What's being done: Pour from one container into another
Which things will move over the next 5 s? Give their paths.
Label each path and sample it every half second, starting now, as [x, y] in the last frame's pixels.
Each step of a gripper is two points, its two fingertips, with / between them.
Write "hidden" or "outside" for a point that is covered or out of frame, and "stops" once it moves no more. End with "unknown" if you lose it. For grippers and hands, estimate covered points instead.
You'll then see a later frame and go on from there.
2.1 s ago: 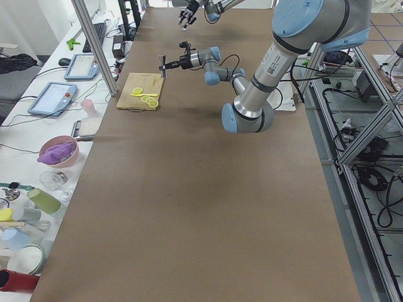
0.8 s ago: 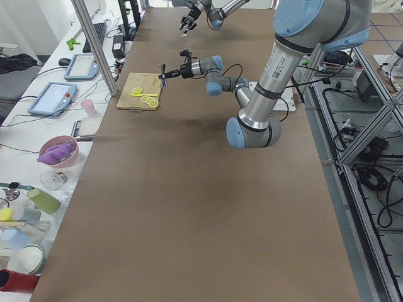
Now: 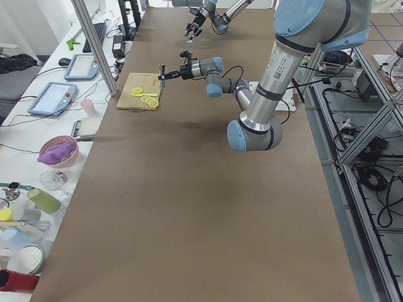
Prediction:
steel double-cone jigger: [162, 76] [162, 79] [161, 81] [162, 85] [165, 97] [167, 109] [170, 121] [172, 133] [173, 141] [173, 148] [174, 153]
robot's left gripper: [158, 79]/[159, 78] [158, 80]/[159, 79] [158, 83]/[159, 82] [158, 87]/[159, 86] [160, 99]/[161, 97] [163, 115]/[164, 112] [166, 127]/[167, 125] [168, 138]/[169, 135] [170, 148]/[170, 145] [171, 154]/[171, 150] [172, 157]/[172, 154]
robot's right gripper: [190, 40]/[186, 37] [193, 41]/[189, 39] [194, 42]/[190, 39] [194, 42]/[190, 39] [195, 42]/[190, 39] [195, 42]/[191, 40] [196, 42]/[192, 40] [196, 42]/[192, 39] stops

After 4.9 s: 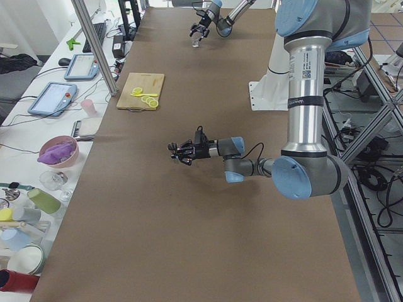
steel double-cone jigger: [174, 153] [174, 156] [174, 157] [174, 158] stops
robot's left gripper: [171, 157]/[172, 153] [172, 159]/[173, 155] [172, 161]/[172, 157] [172, 161]/[172, 158] [172, 162]/[172, 158] [171, 161]/[172, 158] [171, 161]/[172, 158] [171, 162]/[172, 157] [171, 163]/[172, 157] [171, 163]/[172, 155] [173, 166]/[174, 151]
robot's right gripper: [199, 41]/[191, 37] [197, 36]/[188, 32] [191, 29]/[183, 24] [187, 20]/[180, 16] [182, 16]/[177, 12] [181, 17]/[177, 13] [184, 22]/[182, 18] [189, 26]/[188, 20] [195, 22]/[194, 16] [201, 17]/[200, 11] [201, 14]/[200, 9]

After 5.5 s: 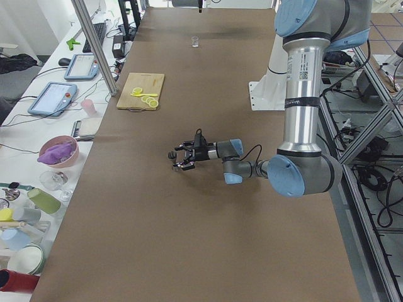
robot's left gripper: [173, 164]/[175, 150] [174, 163]/[176, 148] [175, 162]/[177, 147] [176, 158]/[179, 143] [177, 147]/[180, 132] [176, 137]/[180, 124] [177, 129]/[182, 116] [170, 120]/[176, 108] [153, 115]/[160, 104] [139, 125]/[150, 114] [138, 154]/[149, 139]

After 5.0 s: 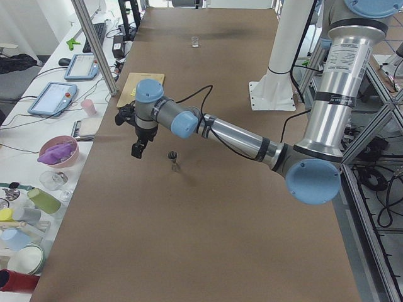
robot's left gripper: [139, 157]/[150, 142] [166, 199]/[172, 178] [186, 217]/[189, 193] [194, 230]/[197, 207] [192, 231]/[196, 206] stops

